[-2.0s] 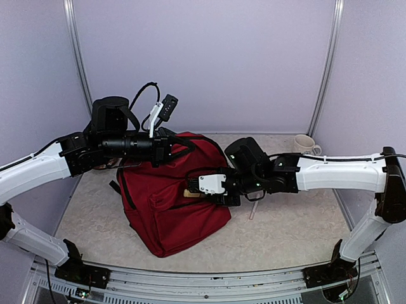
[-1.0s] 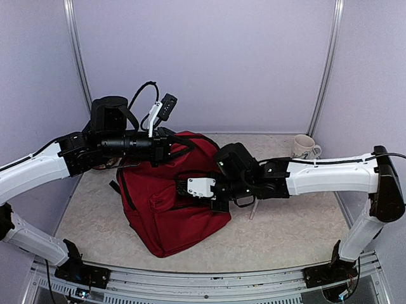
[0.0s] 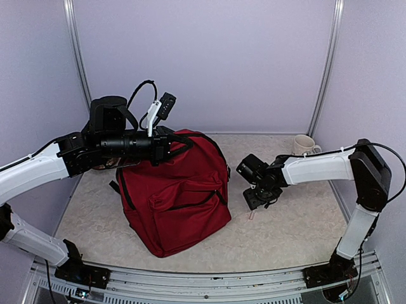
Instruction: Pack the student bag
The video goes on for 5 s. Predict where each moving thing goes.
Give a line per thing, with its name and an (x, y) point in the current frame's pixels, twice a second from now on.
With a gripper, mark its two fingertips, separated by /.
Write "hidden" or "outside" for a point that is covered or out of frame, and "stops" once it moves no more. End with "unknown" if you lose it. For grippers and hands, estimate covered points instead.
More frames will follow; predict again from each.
white and pink pen: (254, 206) (258, 208) (261, 207) (261, 198) (227, 188) (190, 189) (188, 200) hidden hidden hidden hidden
robot's right gripper: (251, 203)/(267, 195) (254, 206)/(262, 203) (258, 203)/(259, 203) (257, 195)/(258, 195) (224, 187)/(224, 185) (186, 191)/(186, 190) (191, 198)/(190, 198) (200, 201)/(200, 200) (198, 178)/(199, 172) (218, 189)/(225, 183) (212, 164)/(225, 142)

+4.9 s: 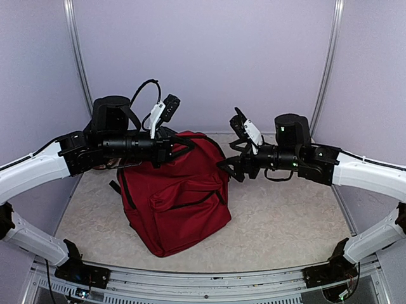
red backpack: (174, 192) (173, 196) (184, 179) (198, 165) (199, 165) (199, 165) (200, 165) (202, 164) (213, 163) (217, 165) (216, 170)
robot's left gripper: (194, 145)/(194, 146) (191, 155)/(192, 157) (159, 109)/(173, 122) (194, 161)/(204, 173) (216, 198)/(222, 203) (231, 197)/(233, 198) (221, 189)/(230, 193) (237, 188)/(237, 188) (218, 183)/(219, 183) (205, 183)/(205, 183) (207, 184)/(207, 184)
robot's right gripper: (216, 167)/(230, 146) (200, 159)/(200, 159) (216, 150)/(216, 150) (228, 142)/(228, 142) (229, 143)/(229, 143) (231, 144)/(231, 144) (231, 143)/(231, 143) (232, 144)/(232, 144) (244, 144)/(244, 144) (230, 154)/(237, 146) (207, 179)/(227, 159)

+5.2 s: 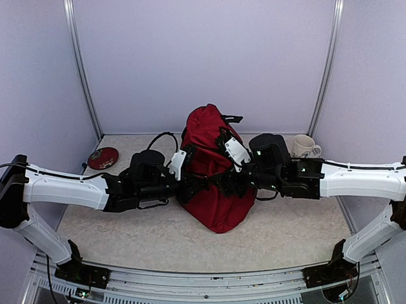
red backpack: (216, 172) (214, 173) (214, 176) (215, 180) (216, 181) (214, 180) (189, 197) (207, 192) stops
robot's left gripper: (206, 183)/(206, 183) (200, 180)/(200, 180) (191, 176)/(191, 176) (175, 167)/(175, 167) (166, 169)/(166, 169) (143, 156)/(159, 156) (120, 139)/(139, 137) (117, 141)/(137, 139) (122, 142)/(144, 140) (110, 133)/(133, 129) (88, 150)/(109, 141)
robot's right gripper: (208, 180)/(229, 161) (213, 185)/(225, 167) (219, 180)/(219, 180) (235, 182)/(235, 182) (243, 179)/(243, 178) (233, 167)/(233, 167) (201, 177)/(201, 176) (234, 154)/(245, 153) (254, 151)/(270, 149) (283, 153)/(303, 154) (304, 177)/(324, 181)

